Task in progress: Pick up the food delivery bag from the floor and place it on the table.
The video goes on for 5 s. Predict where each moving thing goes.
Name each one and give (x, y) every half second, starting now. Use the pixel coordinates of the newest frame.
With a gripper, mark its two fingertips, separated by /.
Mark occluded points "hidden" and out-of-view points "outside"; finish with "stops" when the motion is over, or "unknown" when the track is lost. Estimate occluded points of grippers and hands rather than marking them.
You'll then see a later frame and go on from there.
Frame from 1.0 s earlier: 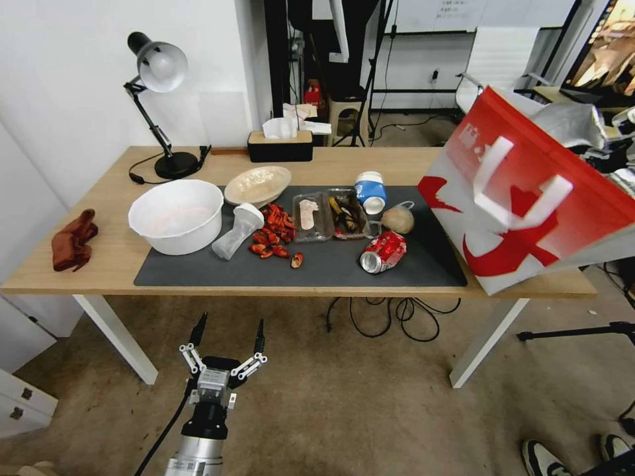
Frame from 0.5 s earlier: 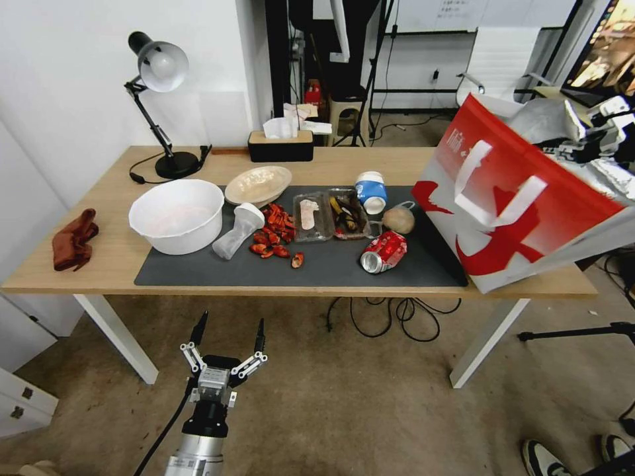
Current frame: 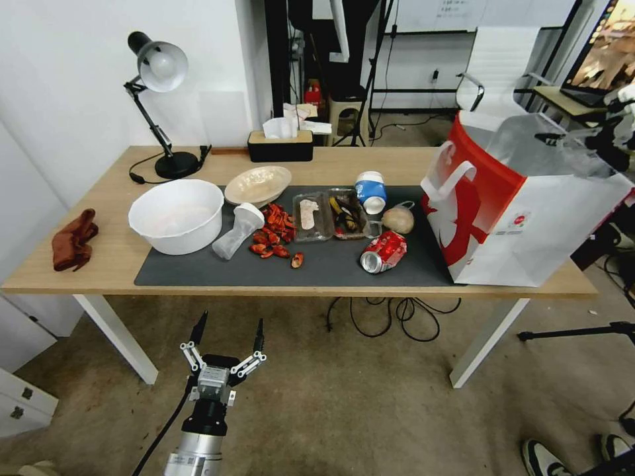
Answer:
robot's left gripper: (208, 312)/(261, 320) (200, 311)/(254, 316) (191, 310)/(246, 313) (182, 306)/(238, 308) (180, 302)/(236, 303) (182, 300)/(238, 302) (182, 302)/(239, 304) (189, 302)/(245, 304) (190, 298)/(247, 301) stops
robot's right gripper: (583, 111)/(543, 131) (621, 18)/(564, 54) (616, 35)/(568, 72) (573, 177)/(532, 206) (545, 247)/(501, 266) (586, 248)/(532, 261) (582, 270)/(524, 270) (528, 277)/(471, 277) (467, 287)/(411, 297) (447, 305)/(391, 319) (442, 309)/(387, 322)

